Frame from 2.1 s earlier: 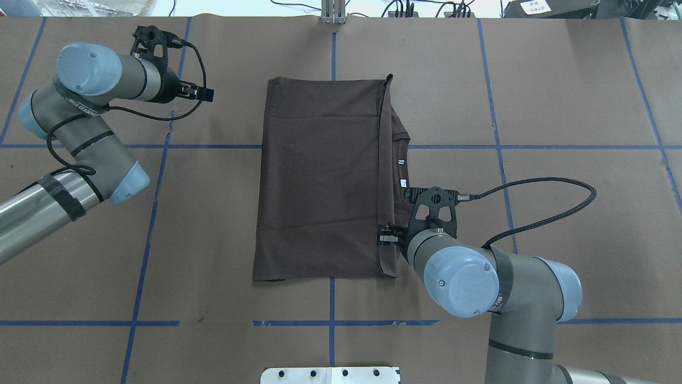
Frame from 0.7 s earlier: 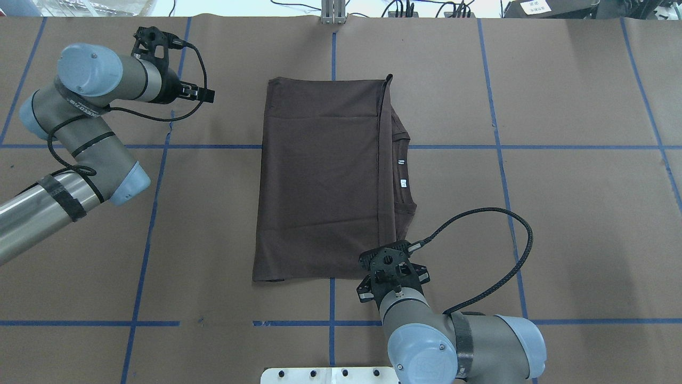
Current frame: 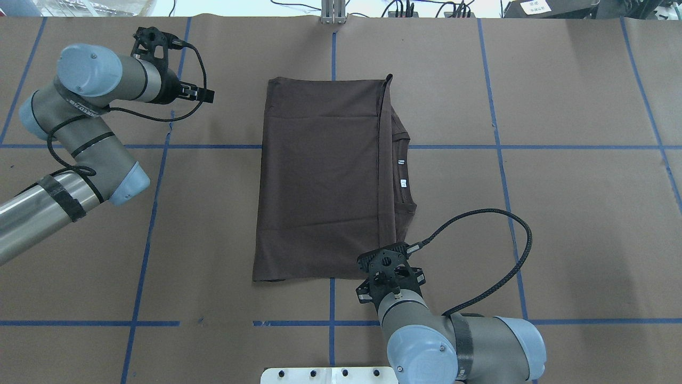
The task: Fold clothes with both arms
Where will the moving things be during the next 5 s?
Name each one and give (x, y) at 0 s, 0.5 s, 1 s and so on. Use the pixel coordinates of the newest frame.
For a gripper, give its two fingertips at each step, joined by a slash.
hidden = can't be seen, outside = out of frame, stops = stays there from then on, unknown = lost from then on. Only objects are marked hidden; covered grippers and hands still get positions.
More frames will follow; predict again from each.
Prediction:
robot's left gripper: (178, 88)/(211, 97) (178, 88)/(212, 97) (178, 88)/(212, 97) (179, 88)/(212, 96) (186, 86)/(219, 95) (198, 119)/(232, 121) (224, 202)/(257, 194) (240, 256)/(263, 248) (249, 272)/(267, 263) (255, 281)/(273, 273) (261, 284)/(276, 277)
robot's right gripper: (383, 269)/(386, 268) (387, 261)/(387, 261) (410, 265)/(410, 265) (415, 277)/(415, 277) (390, 270)/(418, 268) (386, 231)/(430, 234) (387, 208)/(428, 219) stops

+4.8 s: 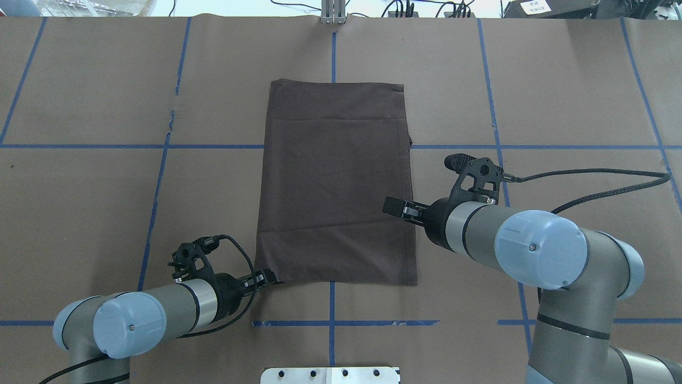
robot's left gripper: (261, 284)/(276, 277) (262, 283)/(275, 277) (264, 278)/(272, 274) (269, 276)/(270, 276) (273, 275)/(274, 275) (274, 275)/(275, 275) (275, 275)/(275, 275) (277, 275)/(277, 275) (277, 275)/(278, 275) (278, 275)/(279, 275) (284, 274)/(285, 274)
robot's right gripper: (390, 206)/(431, 218) (390, 206)/(431, 218) (391, 206)/(431, 218) (390, 206)/(427, 222) (397, 237)/(426, 256) (381, 262)/(410, 279) (376, 263)/(403, 277) (375, 265)/(401, 279) (377, 266)/(403, 280) (386, 269)/(392, 273) (383, 261)/(385, 262)

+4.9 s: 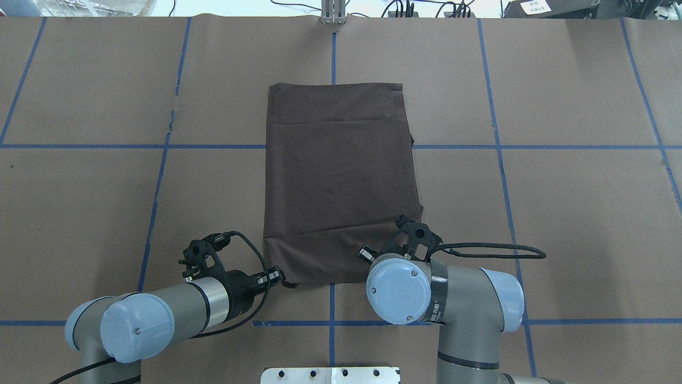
dark brown T-shirt: (341, 186) (341, 199) (344, 222) (347, 240) (344, 226) (343, 220) stops
robot's left gripper: (282, 275)/(283, 274) (287, 275)/(288, 275) (271, 290)/(272, 289) (283, 272)/(284, 271) (281, 214)/(282, 214) (288, 177)/(289, 177) (290, 170)/(291, 169) (287, 167)/(293, 166) (250, 153)/(283, 153) (243, 152)/(281, 152) (243, 152)/(280, 152)
robot's right gripper: (385, 263)/(387, 264) (383, 258)/(385, 260) (397, 303)/(399, 305) (396, 293)/(398, 294) (394, 246)/(396, 247) (393, 212)/(395, 213) (382, 197)/(384, 198) (379, 191)/(389, 196) (360, 184)/(396, 198) (354, 204)/(392, 211) (386, 173)/(424, 177)

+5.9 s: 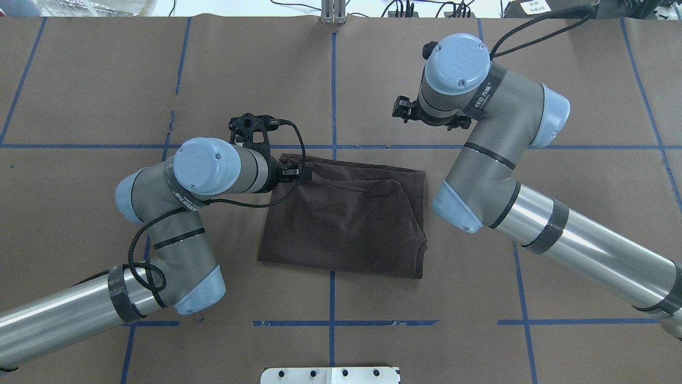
dark brown T-shirt: (343, 218) (343, 218) (343, 218) (343, 218) (343, 218) (343, 218) (342, 217) (326, 204) (319, 199) stops
robot's left gripper: (267, 177)/(304, 175) (275, 186)/(311, 186) (256, 164)/(291, 163) (237, 131)/(273, 131) (268, 146)/(293, 140) (278, 161)/(302, 155) (287, 165)/(291, 163) (268, 152)/(270, 152) (252, 146)/(267, 144) (186, 130)/(224, 134) (53, 110)/(92, 129)
robot's right gripper: (408, 120)/(448, 127) (410, 121)/(450, 128) (412, 122)/(452, 129) (412, 122)/(452, 129) (413, 123)/(452, 129) (413, 123)/(453, 129) (414, 124)/(454, 131) (414, 124)/(454, 131) (414, 124)/(454, 130) (449, 117)/(491, 120) (616, 115)/(659, 107)

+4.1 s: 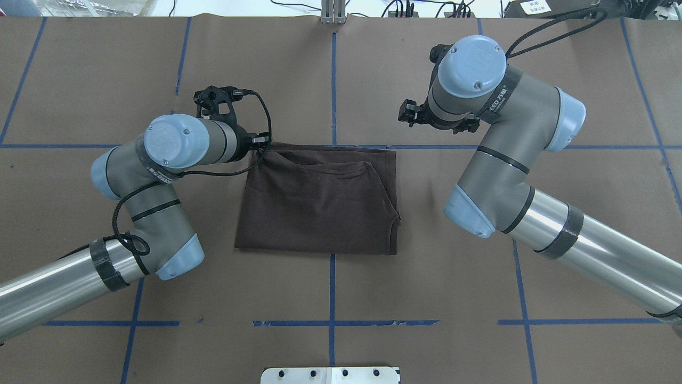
robot's left gripper: (247, 144)/(265, 142) (169, 127)/(207, 133) (30, 113)/(69, 132) outside outside outside outside outside outside outside outside
robot's right gripper: (414, 123)/(454, 130) (466, 115)/(509, 117) (643, 123)/outside outside outside outside stops

